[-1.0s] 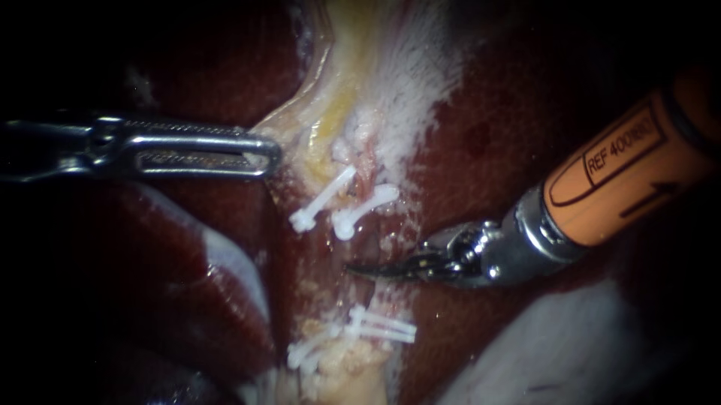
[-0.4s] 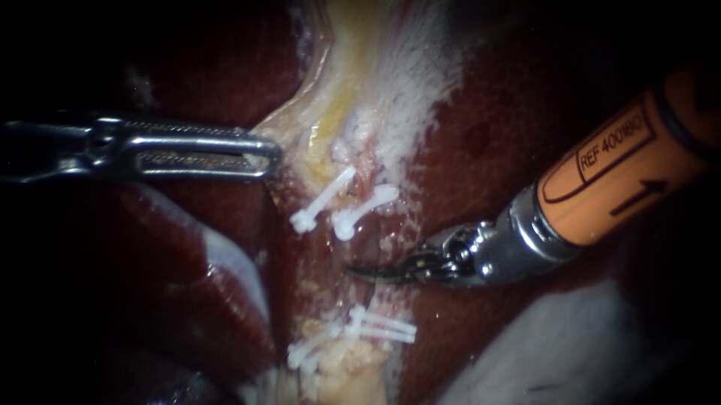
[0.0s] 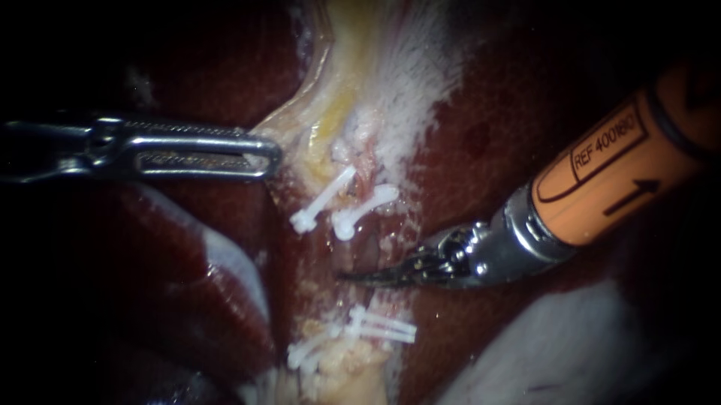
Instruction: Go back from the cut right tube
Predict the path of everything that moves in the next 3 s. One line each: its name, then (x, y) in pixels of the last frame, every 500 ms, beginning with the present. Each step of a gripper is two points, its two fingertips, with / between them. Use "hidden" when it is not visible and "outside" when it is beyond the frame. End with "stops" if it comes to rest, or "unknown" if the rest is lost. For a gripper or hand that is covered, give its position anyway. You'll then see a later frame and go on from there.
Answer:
yellowish tissue with white clips: (329, 141) (329, 141) (329, 141) (328, 139) (329, 140) (336, 143) (343, 147)
left gripper: (278, 150)/(276, 166) (278, 150)/(276, 166) (277, 150)/(275, 166) (275, 148)/(273, 165) (280, 152)/(277, 169) (294, 163)/(292, 179) (308, 174)/(306, 190)
right gripper: (338, 276)/(340, 278) (336, 285)/(338, 288) (376, 263)/(367, 300) (414, 241)/(419, 290) (438, 228)/(450, 284) stops

